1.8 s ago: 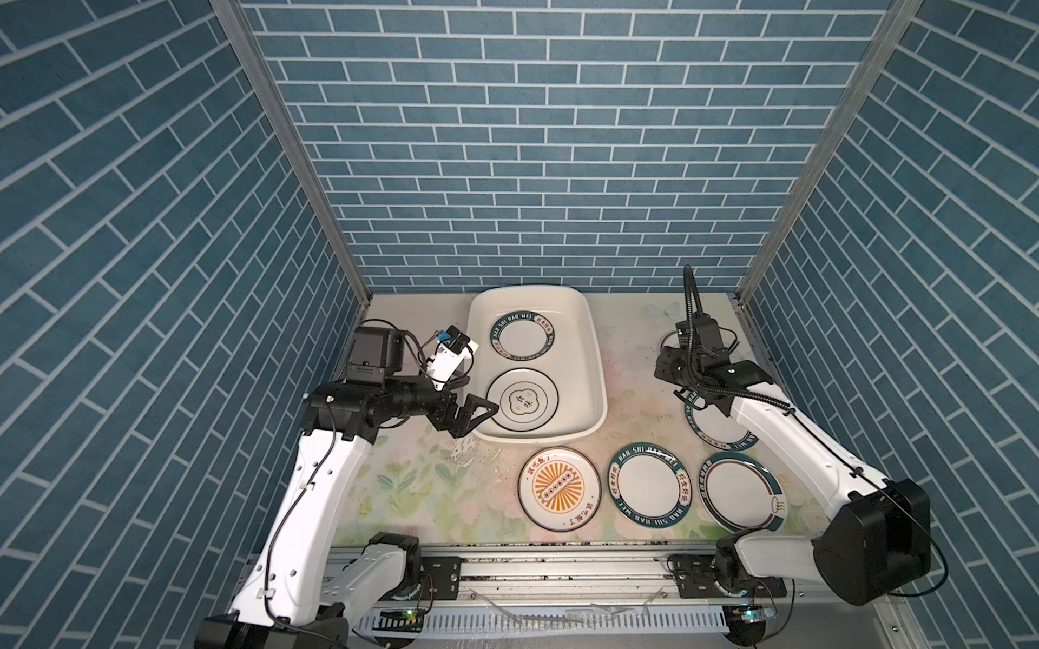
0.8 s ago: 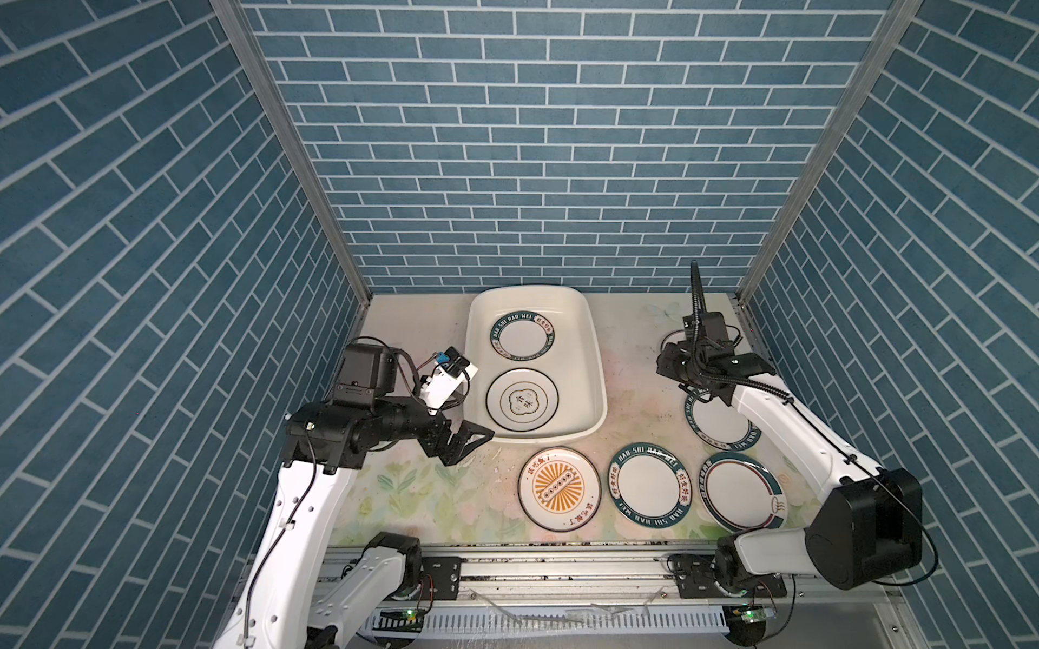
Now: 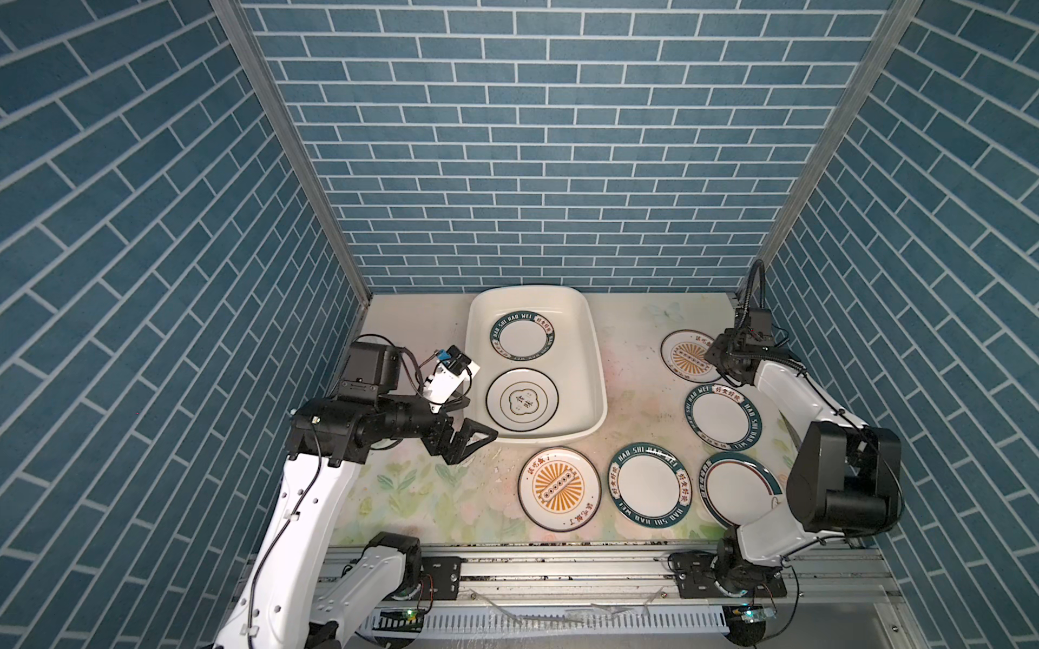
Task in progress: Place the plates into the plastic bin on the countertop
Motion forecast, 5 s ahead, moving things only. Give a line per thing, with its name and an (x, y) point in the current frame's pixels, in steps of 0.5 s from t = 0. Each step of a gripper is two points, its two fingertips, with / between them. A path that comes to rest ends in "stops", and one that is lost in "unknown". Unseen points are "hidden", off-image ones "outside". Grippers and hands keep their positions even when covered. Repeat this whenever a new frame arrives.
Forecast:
orange sunburst plate: (693, 355) (693, 355) (693, 355) (693, 355) (690, 354) (684, 351) (678, 348) (674, 347) stops
robot's right gripper: (714, 352)/(729, 362) (726, 361)/(741, 372) (724, 357)/(736, 368) (720, 361)/(731, 371) (715, 362)/(724, 370) (709, 360)/(716, 366) (701, 363)/(707, 369) (699, 362)/(702, 366) (696, 357)/(698, 359) stops

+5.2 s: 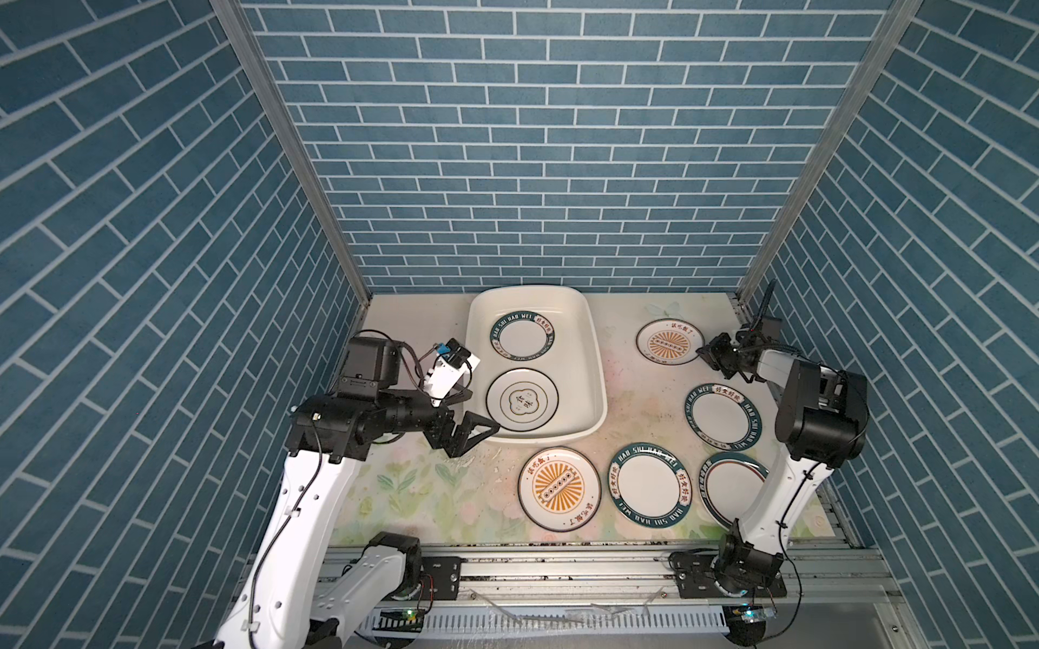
orange sunburst plate: (669, 341) (664, 329) (659, 317) (623, 316) (580, 319) (536, 321) (525, 323) (521, 326) stops
robot's right gripper: (697, 350)/(697, 351) (699, 341)/(700, 342) (690, 326)/(691, 327) (675, 301)/(676, 302) (621, 295)/(622, 296) (565, 315)/(566, 315) (553, 320)/(554, 320) (548, 324)/(549, 324) (547, 323)/(548, 323) (547, 327)/(548, 328) (548, 331)/(549, 332)

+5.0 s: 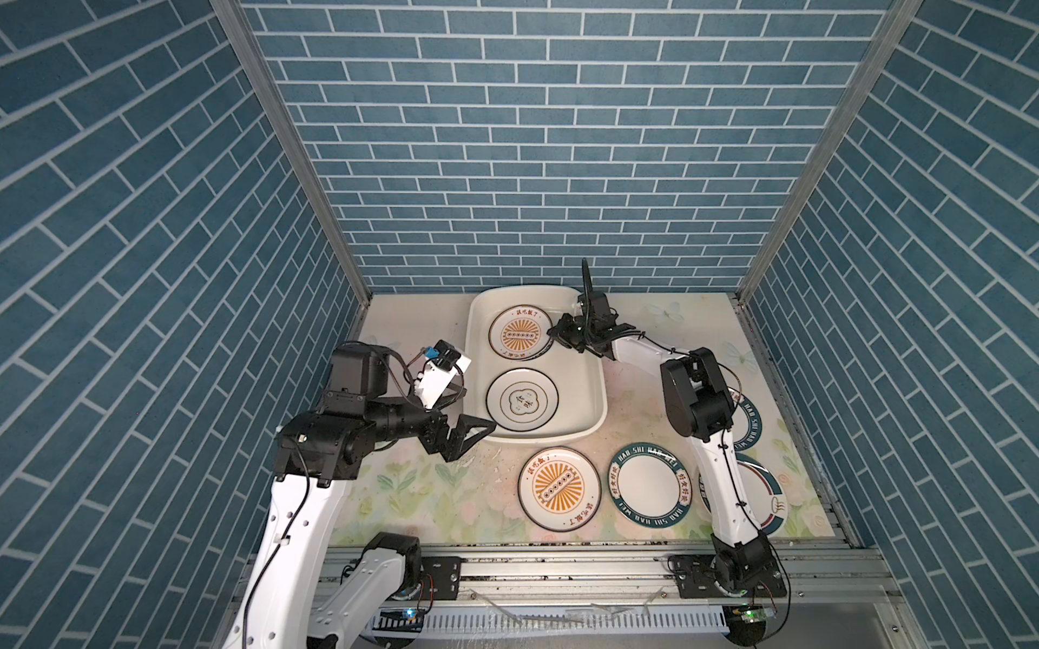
robot's right gripper: (548, 331)/(549, 332) (548, 331)/(549, 331) (548, 333)/(549, 334) (547, 333)/(550, 336) (546, 333)/(551, 337) (549, 332)/(555, 336) (550, 328)/(557, 333) (554, 324)/(560, 328) (553, 314)/(561, 317) (632, 321)/(647, 324) (705, 393)/(721, 402)

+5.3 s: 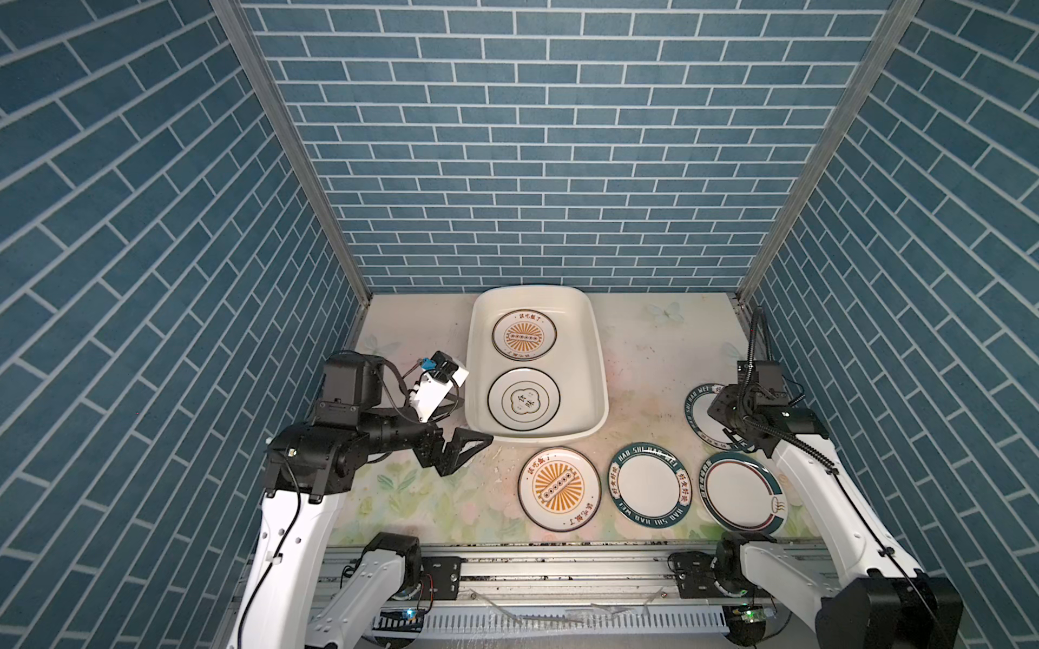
green-rimmed white plate: (722, 417) (722, 417) (722, 417) (722, 416) (721, 415) (709, 406) (696, 394) (690, 389) (687, 386) (682, 383) (685, 373)
robot's right gripper: (717, 405)/(734, 416) (734, 417)/(752, 431) (750, 439)/(768, 458) (751, 433)/(768, 452) (741, 426)/(755, 443) (728, 420)/(738, 433) (715, 412)/(721, 421) (708, 412)/(712, 418) (707, 410)/(709, 413) (706, 403)/(707, 405) (708, 395)/(708, 396)

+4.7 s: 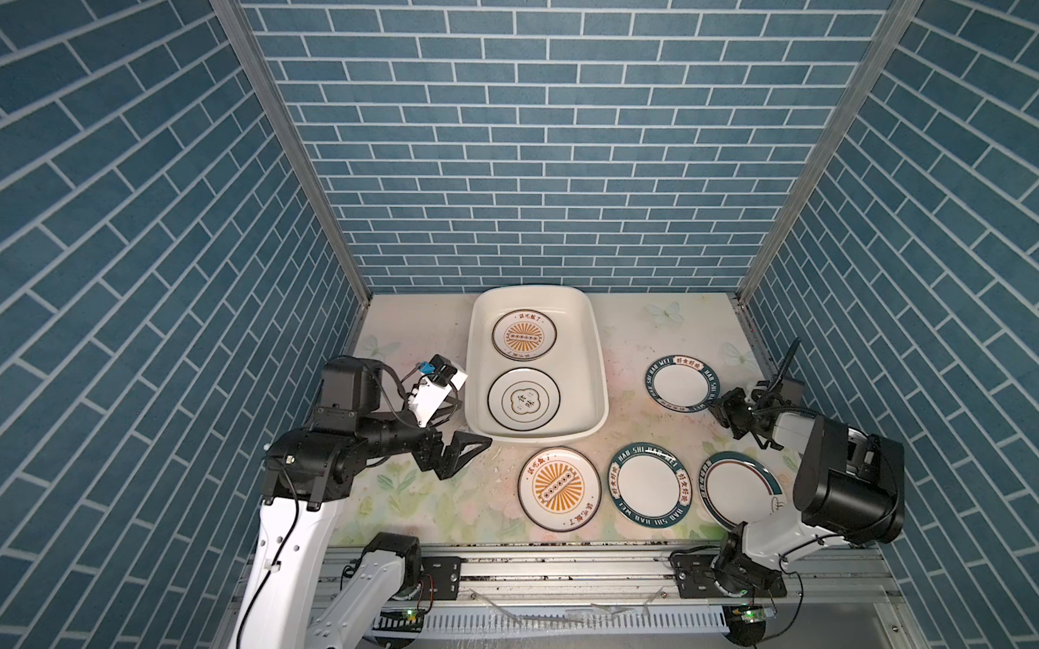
green-rimmed white plate: (682, 383) (686, 366) (670, 341) (634, 331) (573, 339) (540, 366) (531, 382) (526, 392) (523, 397) stops
robot's right gripper: (706, 402)/(706, 404) (710, 388)/(710, 389) (698, 359)/(699, 360) (666, 343)/(667, 344) (606, 342)/(607, 343) (568, 369)/(569, 370) (557, 385)/(558, 385) (554, 389)/(556, 389) (553, 395)/(554, 395) stops

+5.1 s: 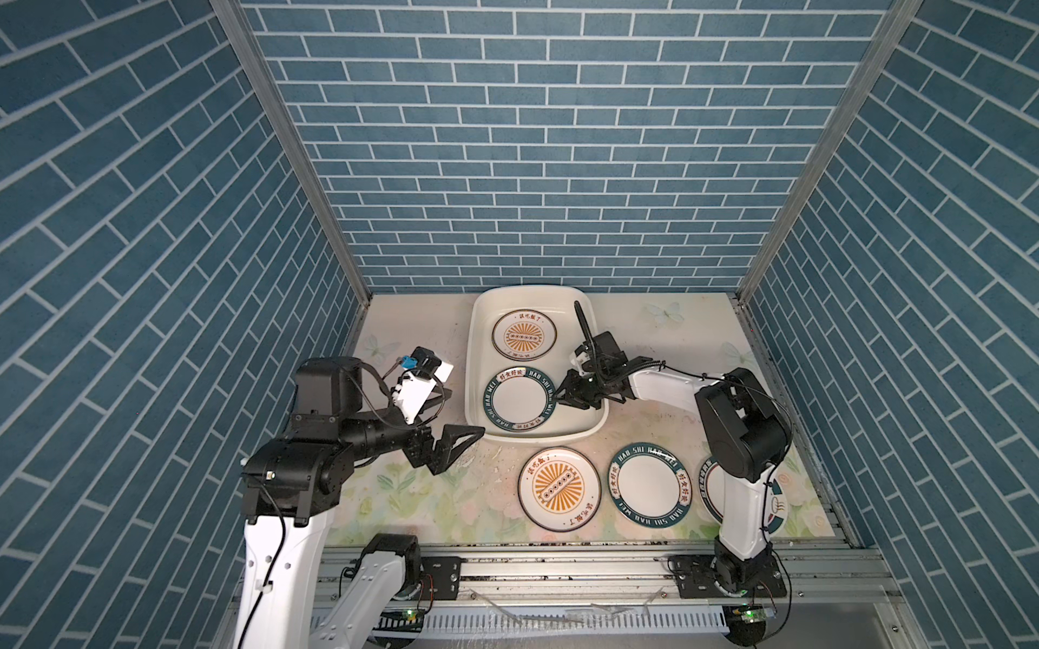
robot's left gripper: (452, 393)/(483, 430) (451, 395)/(483, 430) (448, 399)/(481, 432) (449, 397)/(482, 427) (447, 400)/(480, 430) (452, 398)/(483, 427) (462, 397)/(488, 429) (476, 386)/(499, 421) stops
robot's right gripper: (552, 398)/(558, 401) (554, 389)/(561, 391) (572, 350)/(583, 351) (617, 368)/(631, 370) (647, 383)/(662, 387) (643, 387)/(657, 392) (661, 410)/(677, 417) (718, 420)/(756, 452) (753, 449)/(784, 491) (781, 466)/(803, 514) (770, 491)/(786, 540)

